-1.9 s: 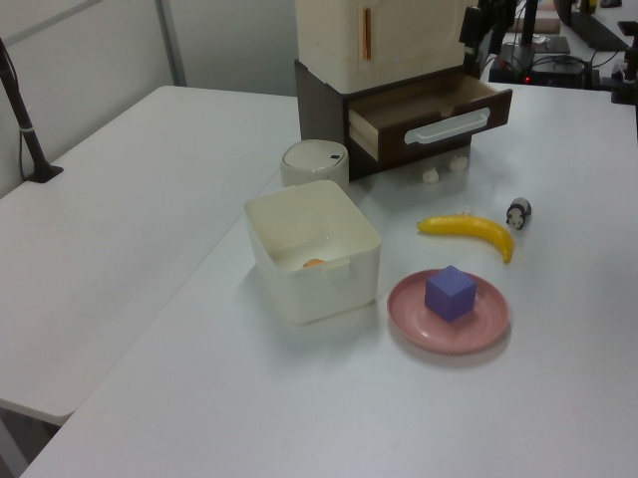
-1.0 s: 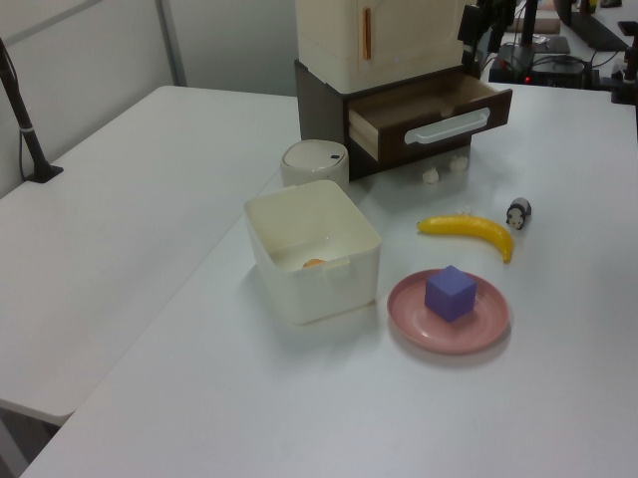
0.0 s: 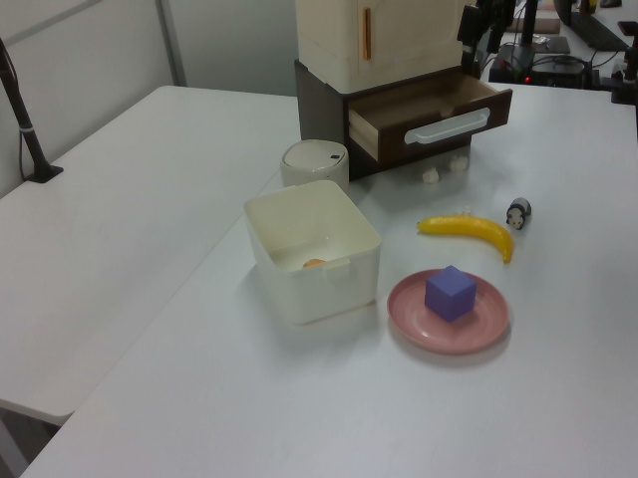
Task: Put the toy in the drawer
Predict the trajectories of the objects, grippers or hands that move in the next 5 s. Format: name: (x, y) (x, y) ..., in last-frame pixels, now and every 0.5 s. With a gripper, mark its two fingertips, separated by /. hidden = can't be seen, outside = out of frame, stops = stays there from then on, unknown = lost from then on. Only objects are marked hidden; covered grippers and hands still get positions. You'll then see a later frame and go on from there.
gripper: (492, 52)/(468, 64) (491, 60)/(483, 76) (537, 97)/(508, 121) (547, 145)/(512, 173) (542, 162)/(501, 185) (524, 164)/(481, 177) (521, 199)/(477, 209) (531, 203)/(488, 213) (556, 174)/(511, 188) (560, 188)/(516, 203) (553, 205)/(511, 220)

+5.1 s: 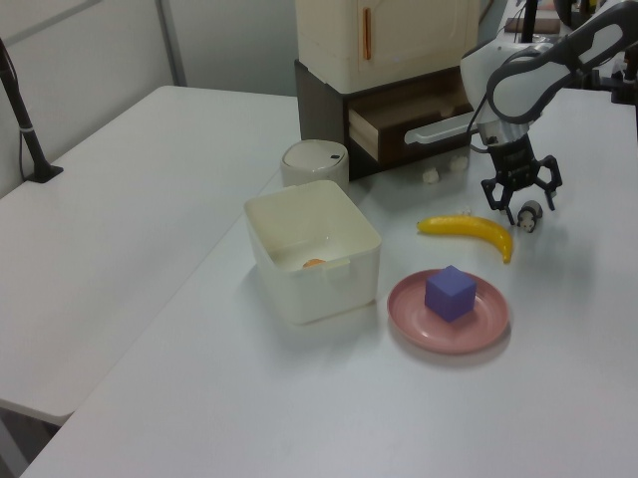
black and white panda toy: (529, 216) (519, 211) (500, 171) (505, 109) (505, 58) (475, 40) (448, 63) (448, 116) stops
gripper: (552, 208)/(513, 222) (530, 215)/(512, 220) (509, 177)/(490, 181) (512, 115)/(496, 119) (512, 64)/(494, 60) (480, 44)/(463, 35) (453, 67)/(436, 60) (467, 67)/(429, 50) (489, 60)/(448, 52) (497, 42)/(468, 49) (492, 35)/(475, 47)

